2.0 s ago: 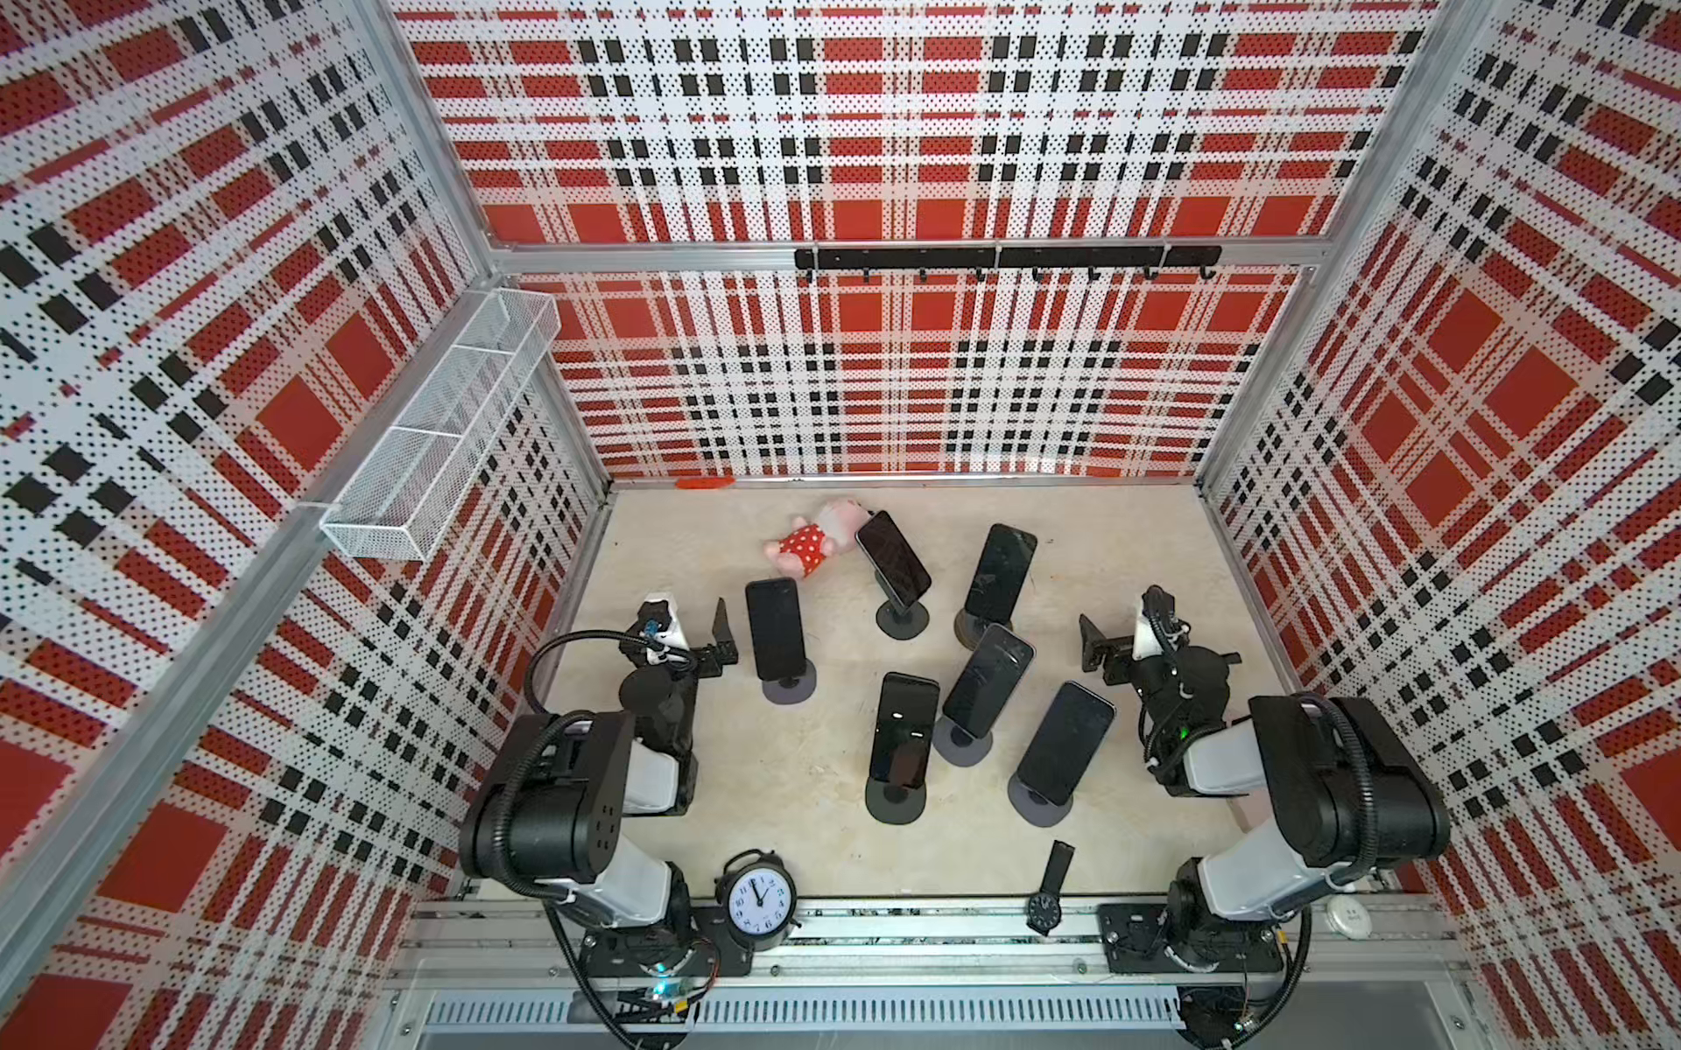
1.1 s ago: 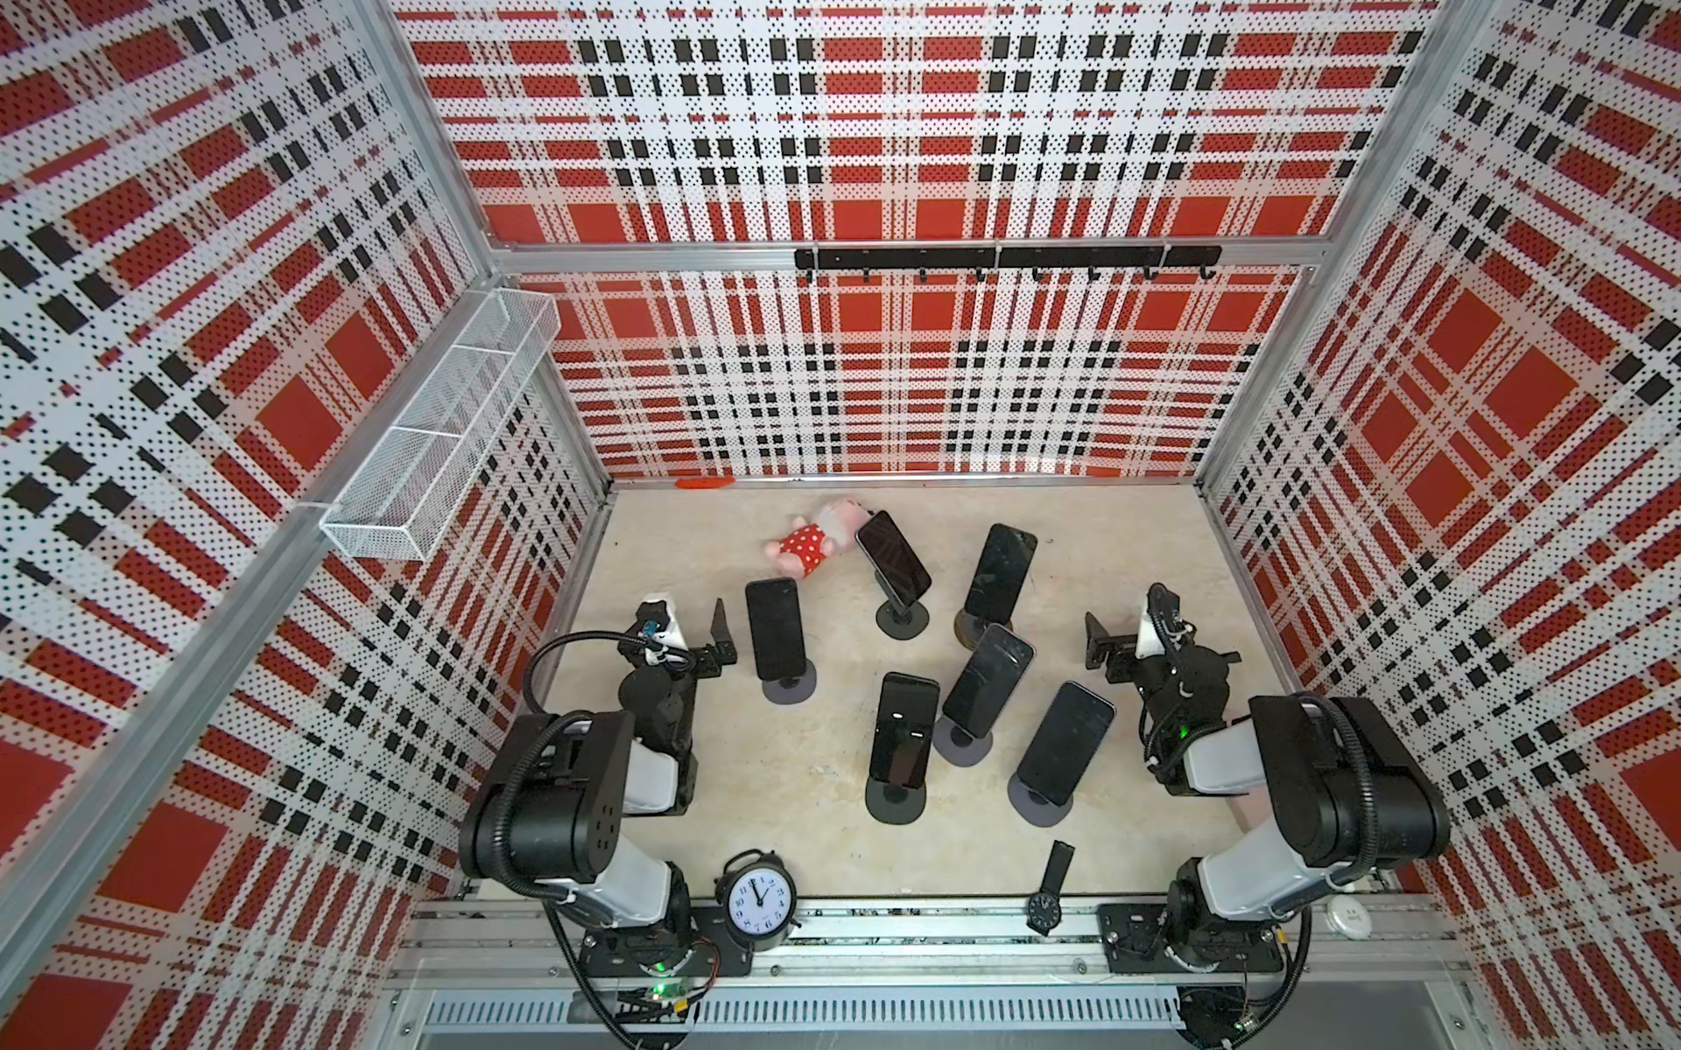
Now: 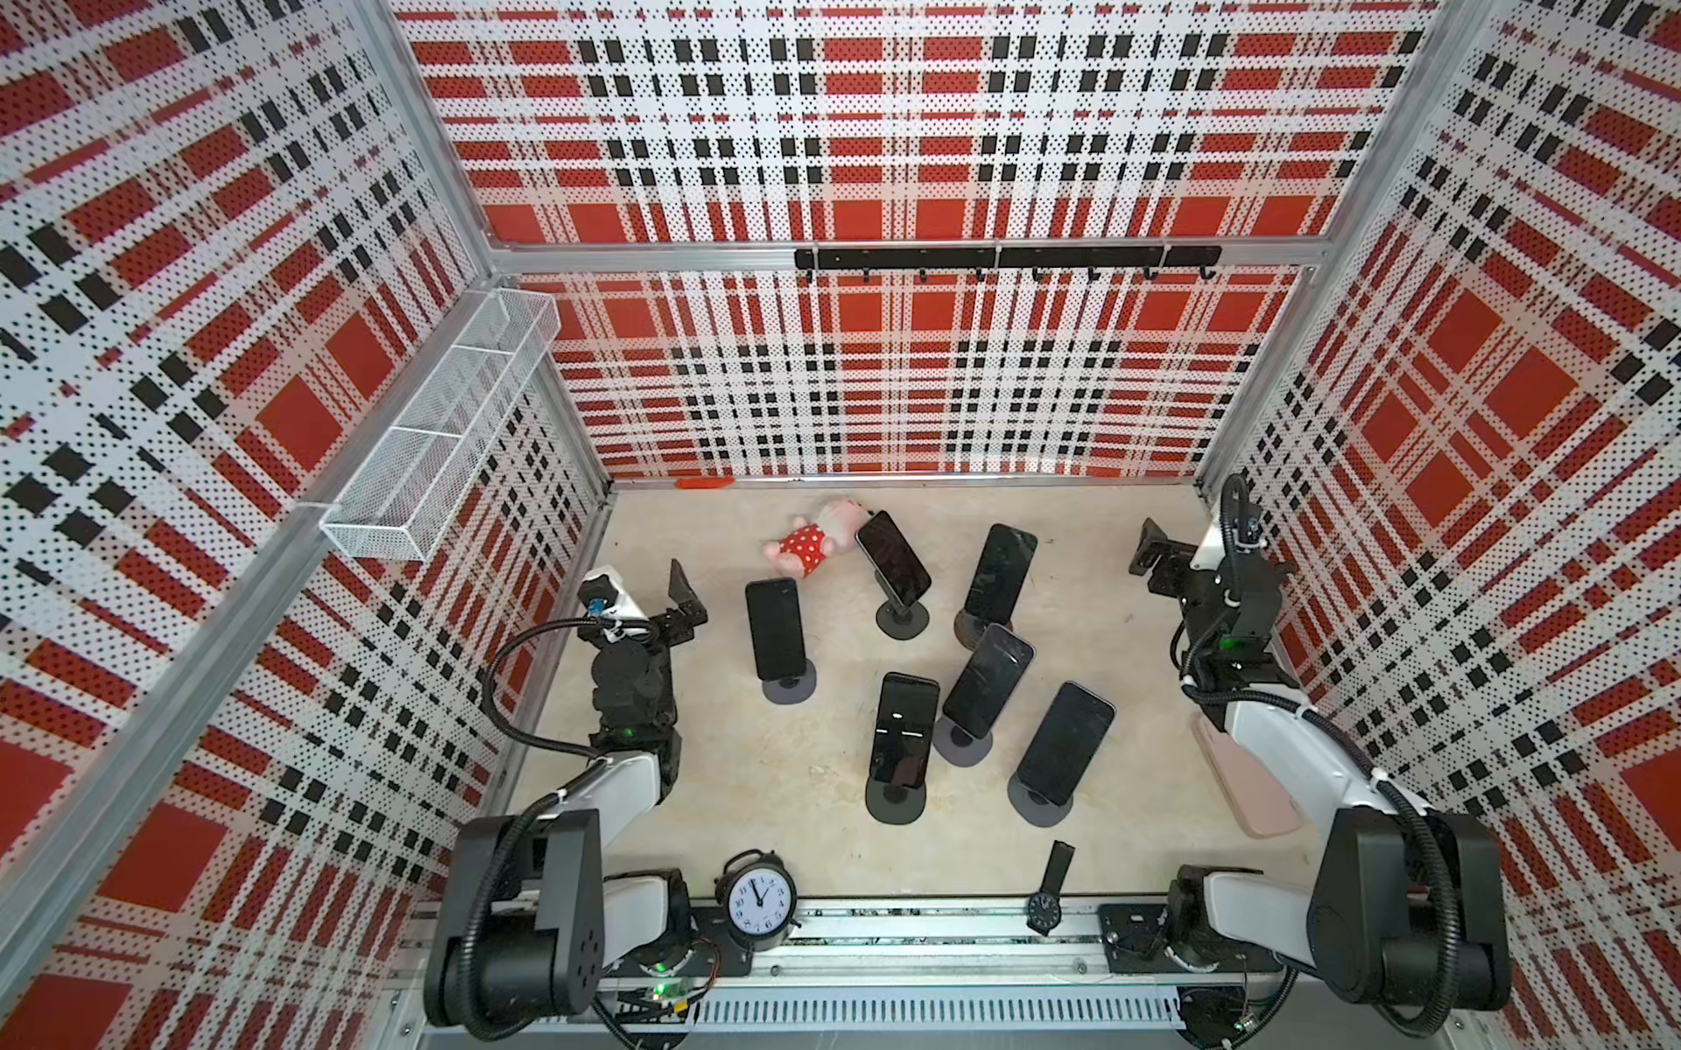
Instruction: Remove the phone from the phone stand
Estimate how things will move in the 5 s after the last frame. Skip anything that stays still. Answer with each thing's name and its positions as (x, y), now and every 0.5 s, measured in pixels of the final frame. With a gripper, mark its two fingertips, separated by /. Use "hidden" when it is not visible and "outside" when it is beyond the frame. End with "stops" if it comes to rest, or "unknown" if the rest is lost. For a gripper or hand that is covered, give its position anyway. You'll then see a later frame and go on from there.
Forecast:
robot's left gripper: (610, 587)/(675, 564) (590, 620)/(649, 582) (606, 637)/(664, 598) stops
robot's right gripper: (1149, 523)/(1218, 539) (1108, 498)/(1165, 512) (993, 474)/(1046, 461) (918, 482)/(965, 457) (885, 494)/(923, 465) (868, 519)/(903, 489) (860, 533)/(896, 502) (855, 546)/(890, 513) (854, 560)/(888, 523) (860, 567)/(891, 529) (862, 572)/(887, 538)

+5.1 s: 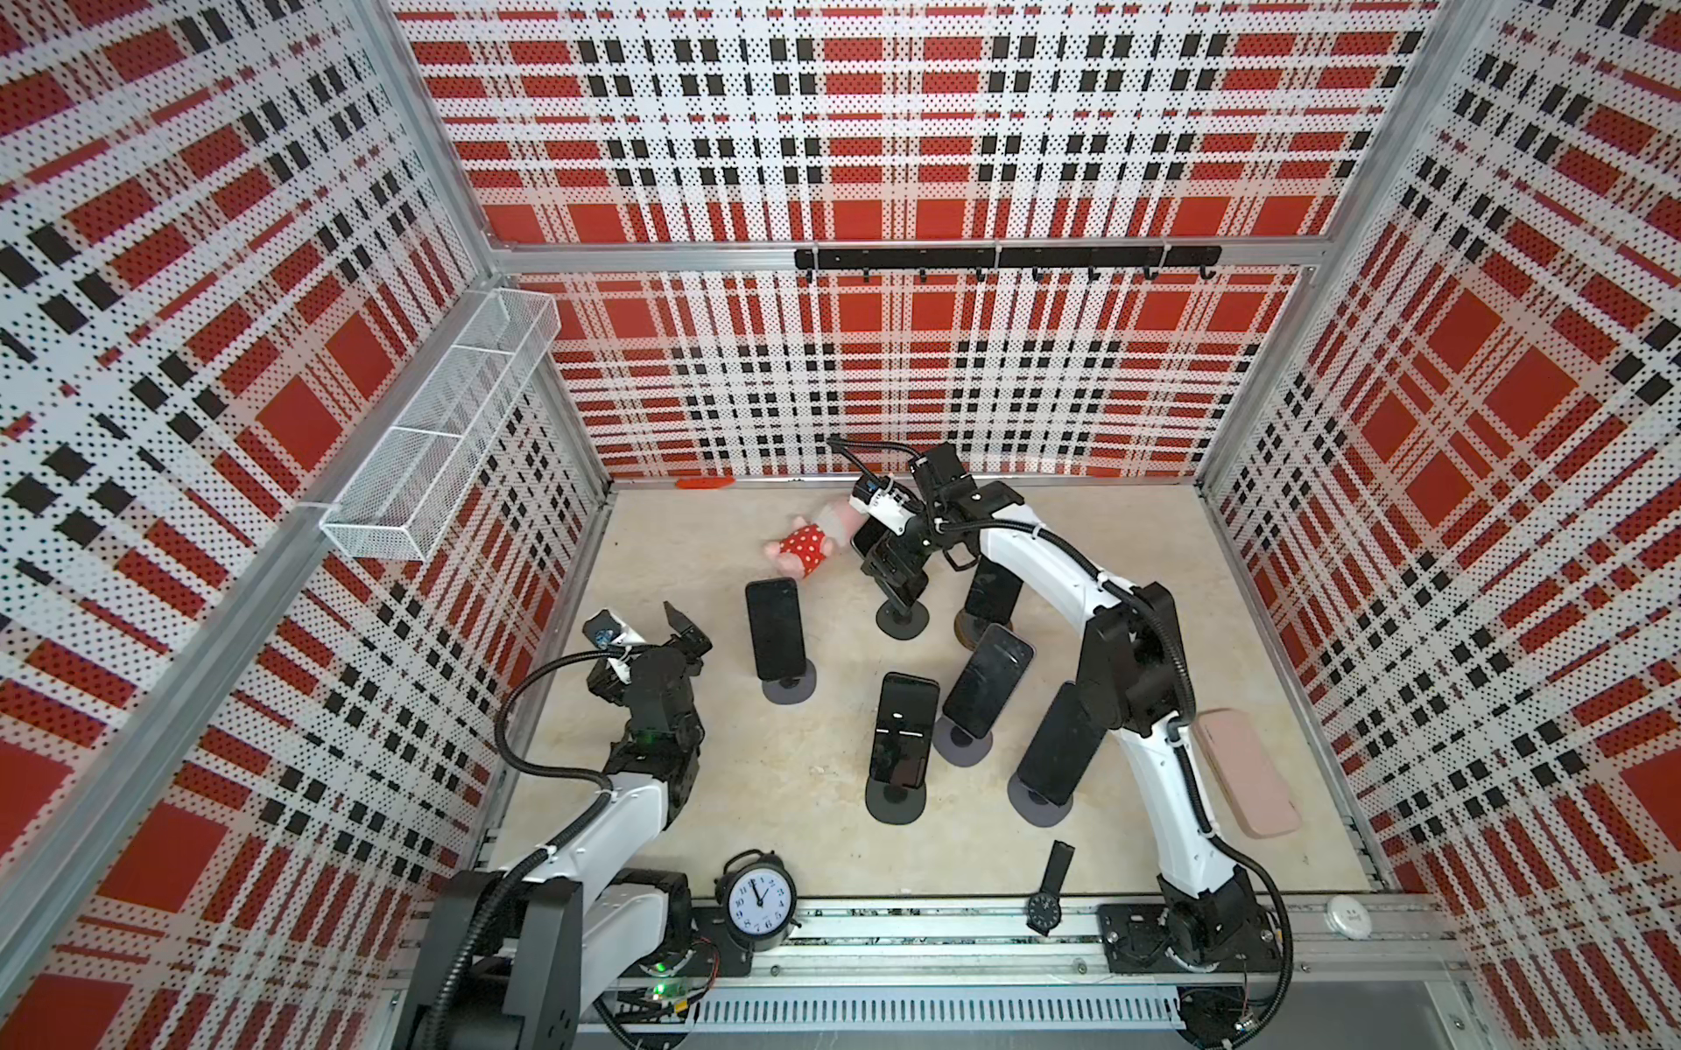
black phone with reddish reflection: (890, 556) (890, 556) (888, 551) (888, 525) (958, 529) (1028, 534) (1098, 538) (1095, 565) (1092, 593) (1090, 614) (1090, 614)
robot's right gripper: (862, 570)/(886, 537) (862, 571)/(884, 540) (860, 570)/(882, 539) (859, 540)/(882, 507) (931, 479)/(965, 451) (1044, 497)/(1089, 483) (1070, 525)/(1116, 517) (1067, 572)/(1109, 568) (1066, 597)/(1109, 594) stops

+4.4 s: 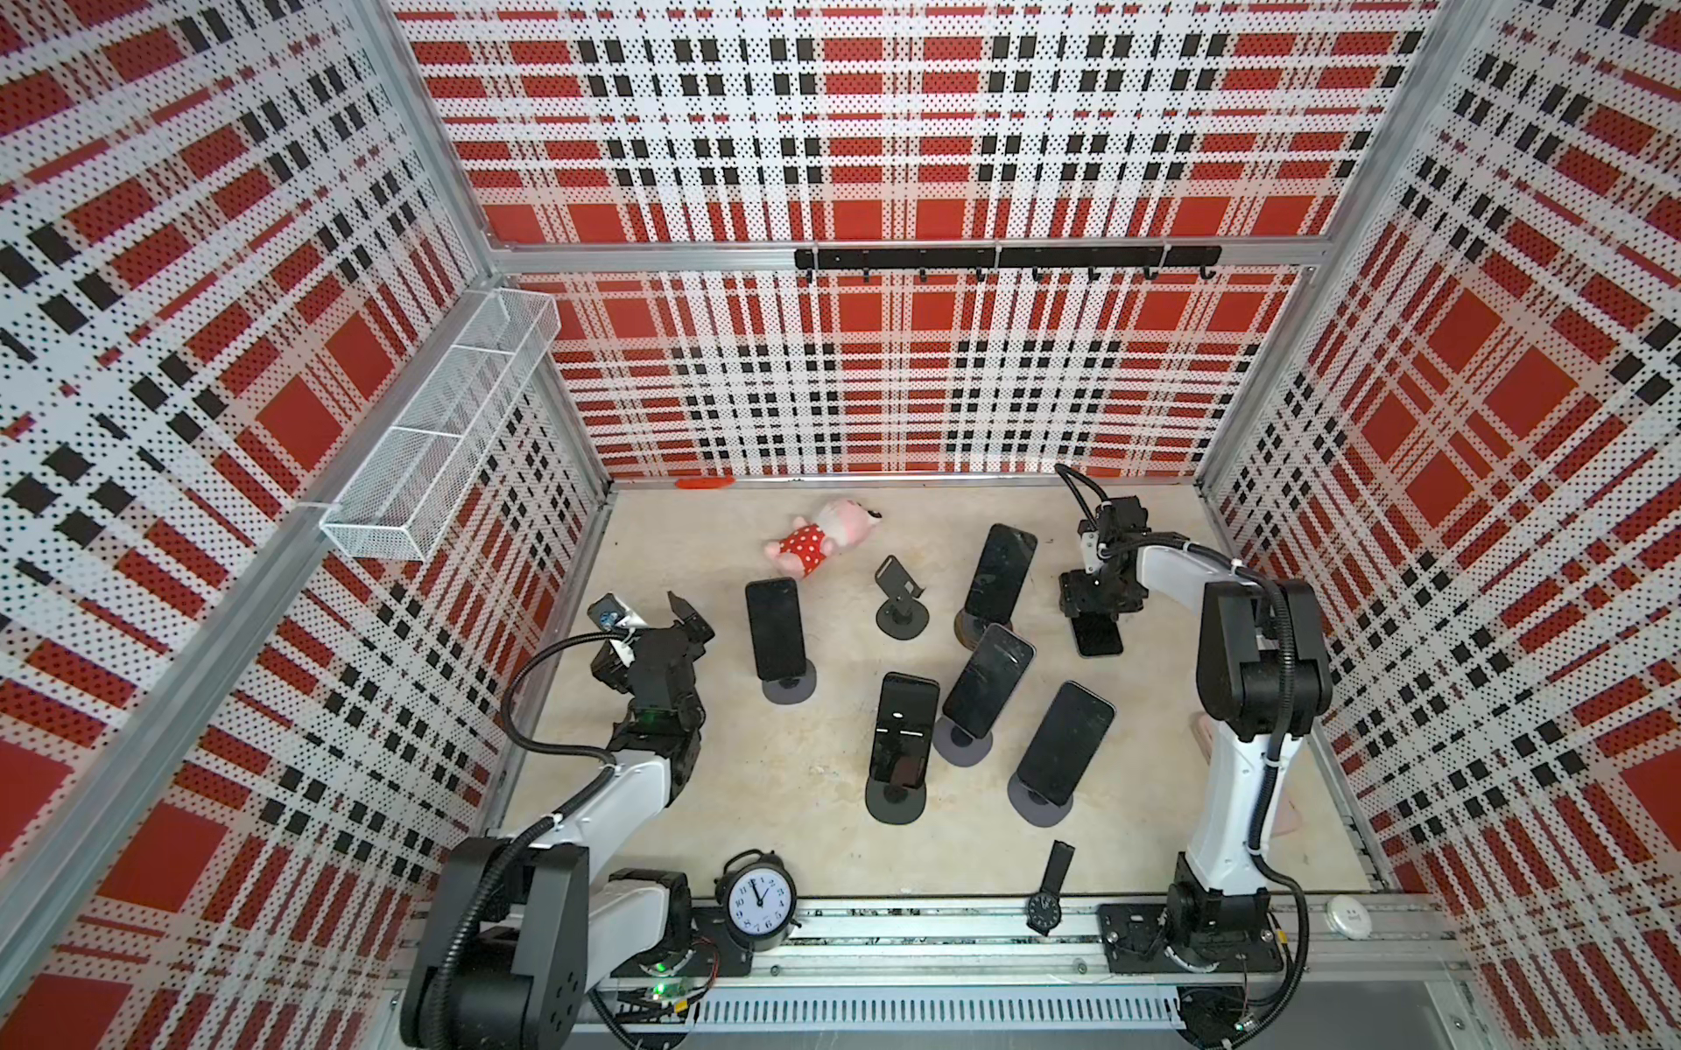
robot's left gripper: (613, 636)/(672, 596) (613, 637)/(671, 596) (613, 636)/(671, 596) (614, 635)/(672, 596) (614, 635)/(673, 596) (612, 632)/(669, 591) (625, 573)/(680, 529) (598, 556)/(660, 522) (677, 539)/(748, 514) (719, 551)/(790, 540) (734, 564)/(803, 559)
robot's right gripper: (1064, 605)/(1106, 602) (1060, 602)/(1106, 600) (1060, 597)/(1108, 595) (1069, 539)/(1127, 541) (1044, 522)/(1108, 521) (1048, 536)/(1112, 532) (1032, 585)/(1089, 576) (1051, 589)/(1111, 585) (1075, 583)/(1140, 587) (1086, 582)/(1153, 590) (1093, 587)/(1143, 605)

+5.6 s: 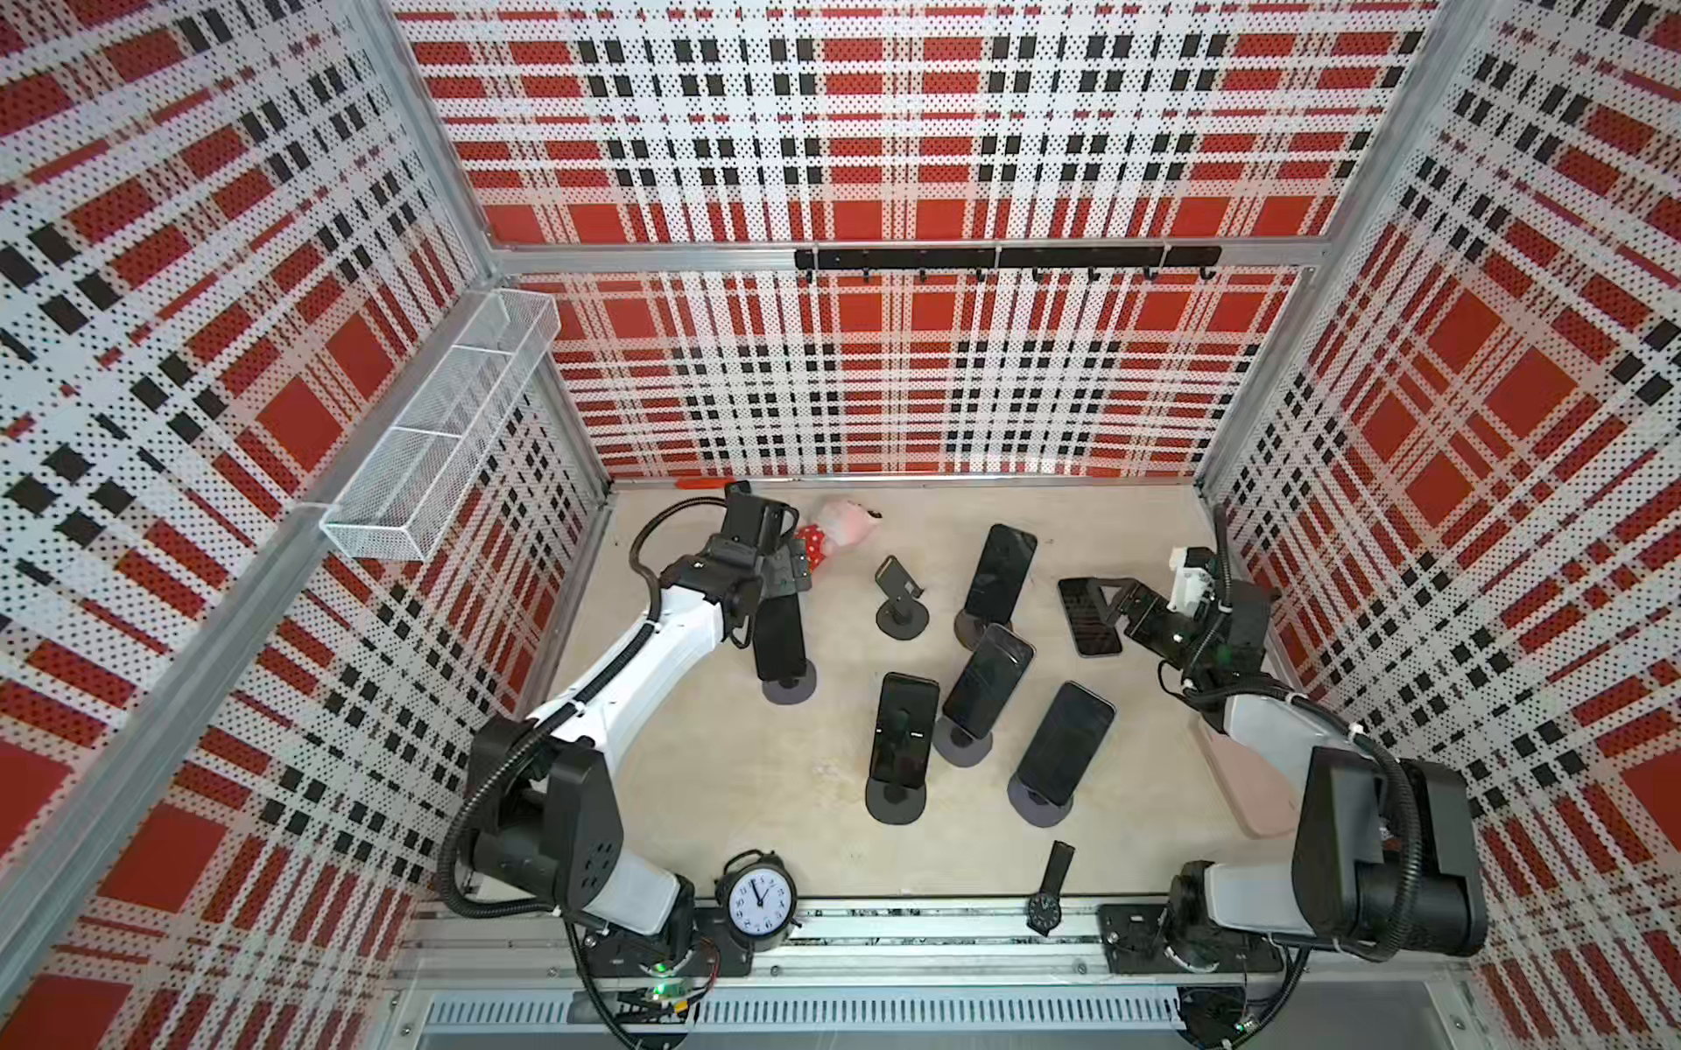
black phone: (775, 630) (775, 630) (775, 630) (775, 630) (775, 630) (770, 633) (763, 628) (732, 662) (718, 709) (738, 760) (751, 792)
robot's left gripper: (730, 571)/(796, 561) (736, 581)/(801, 571) (737, 605)/(800, 594) (740, 604)/(797, 594) (747, 613)/(799, 604) (746, 621)/(795, 614) (743, 616)/(792, 610) (690, 639)/(741, 626) (694, 703)/(741, 683) (723, 743)/(769, 722) (728, 789)/(774, 763)

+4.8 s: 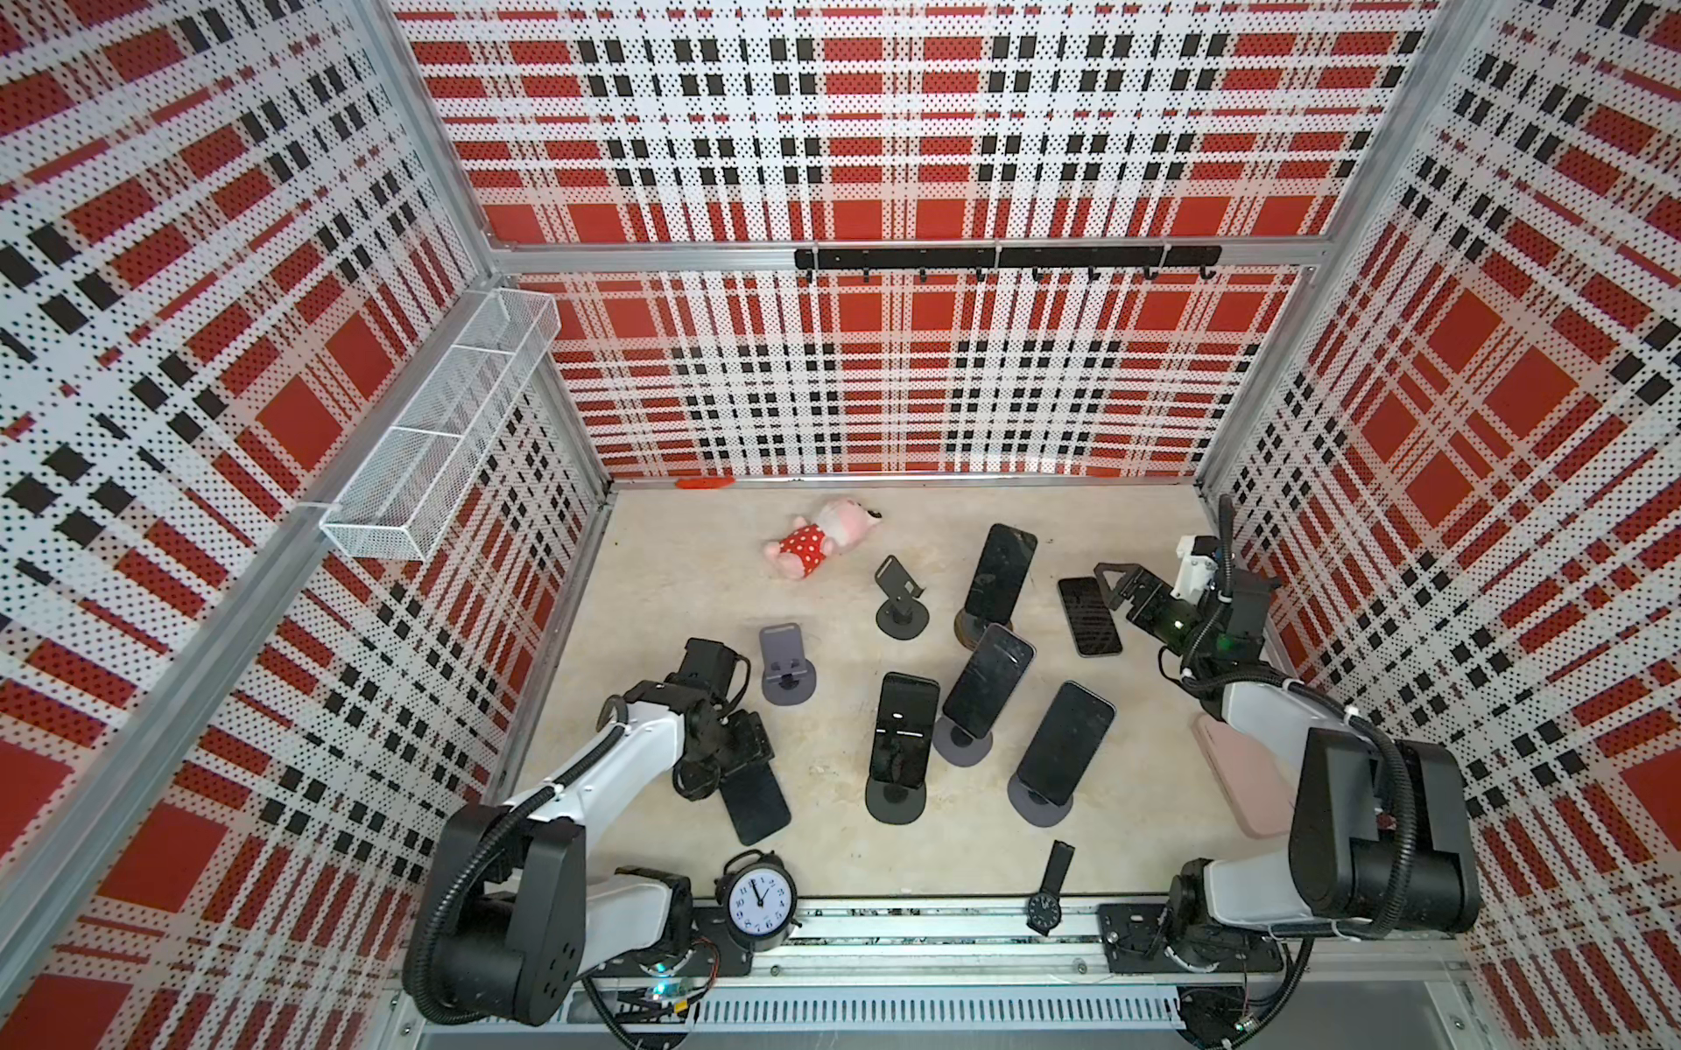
robot's left gripper: (724, 782)/(769, 756) (732, 790)/(779, 765) (732, 790)/(779, 764) (730, 790)/(779, 762) (728, 785)/(777, 753) (699, 716)/(747, 675) (670, 647)/(726, 605) (626, 651)/(682, 603) (617, 627)/(679, 591) (607, 640)/(665, 601) (607, 641)/(665, 602)
robot's right gripper: (1098, 568)/(1135, 592) (1098, 566)/(1134, 591) (1099, 567)/(1135, 592) (1101, 566)/(1138, 591) (1101, 570)/(1139, 595) (1153, 551)/(1193, 591) (1135, 558)/(1181, 600) (1057, 529)/(1124, 552) (1010, 517)/(1076, 537) (1001, 527)/(1065, 551) (983, 522)/(1045, 545)

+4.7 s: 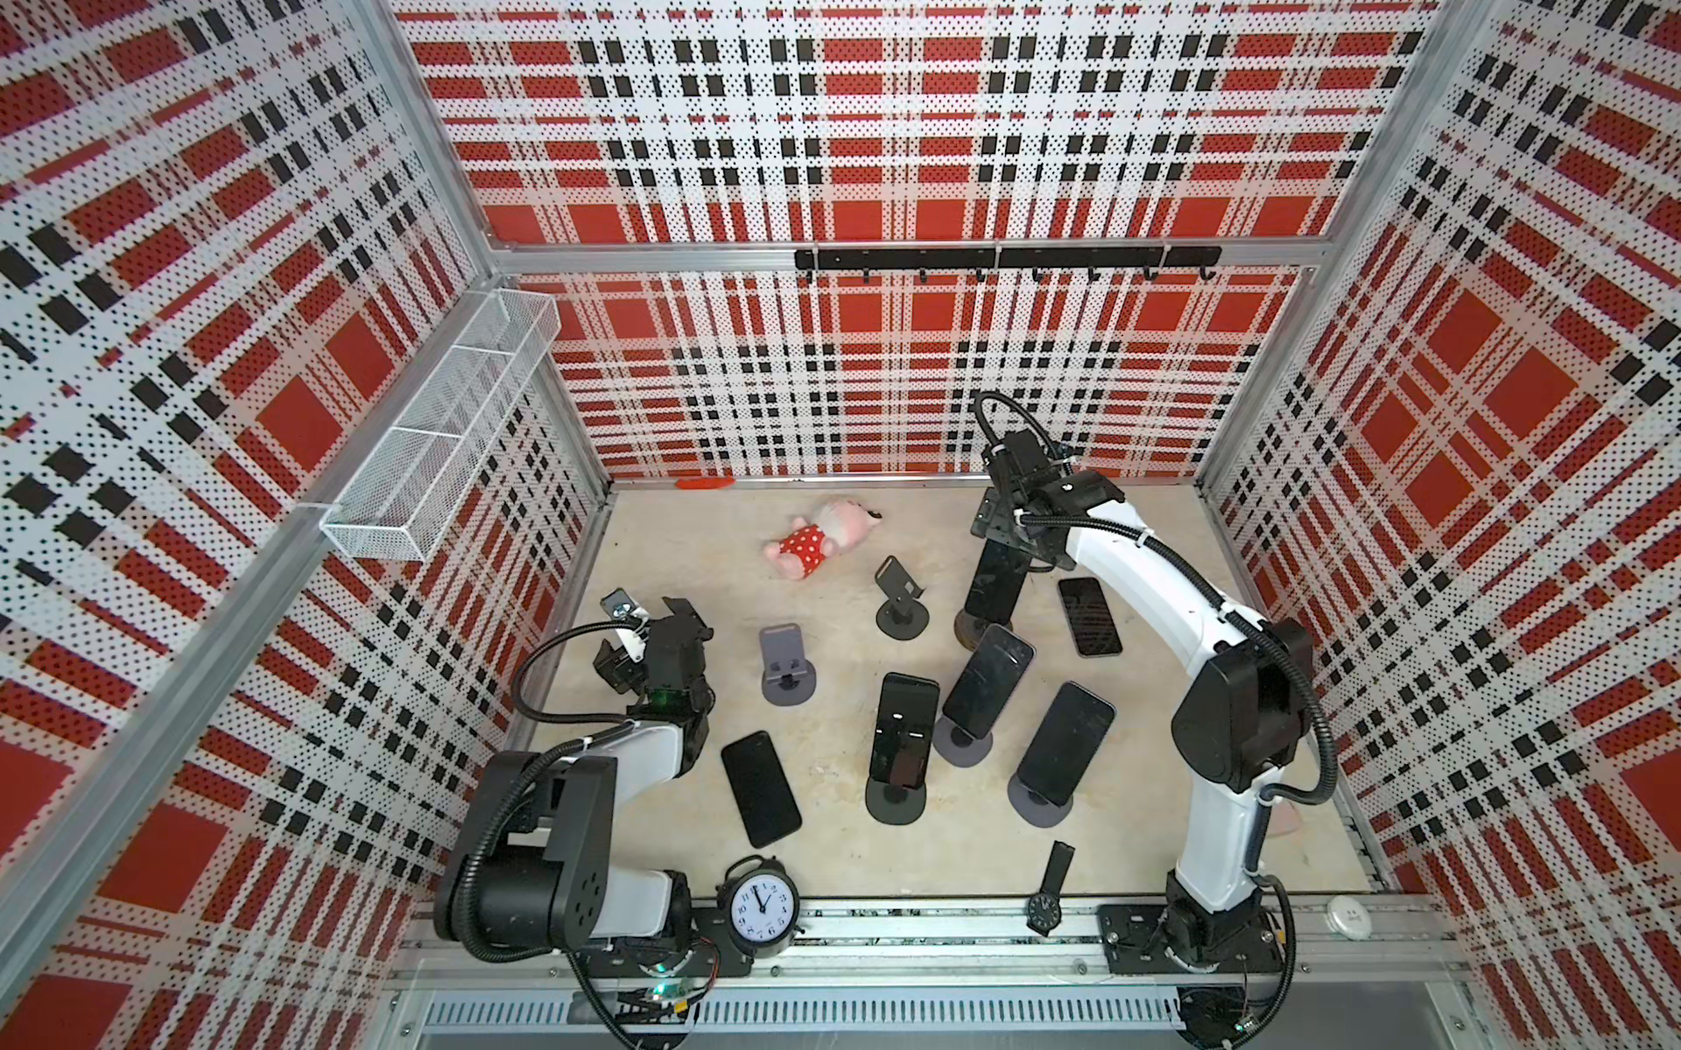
black phone: (1001, 575) (1001, 575) (1001, 575) (1001, 574) (1003, 571) (1005, 568) (1040, 564) (1098, 559) (1110, 557) (1064, 533) (1051, 544)
robot's right gripper: (993, 520)/(1056, 544) (979, 527)/(1041, 549) (979, 537)/(1036, 553) (987, 552)/(1038, 565) (985, 552)/(1032, 565) (990, 548)/(1035, 561) (1002, 529)/(1049, 542) (1083, 532)/(1132, 549) (1098, 529)/(1144, 549) (1049, 510)/(1092, 527) (1022, 516)/(1063, 530)

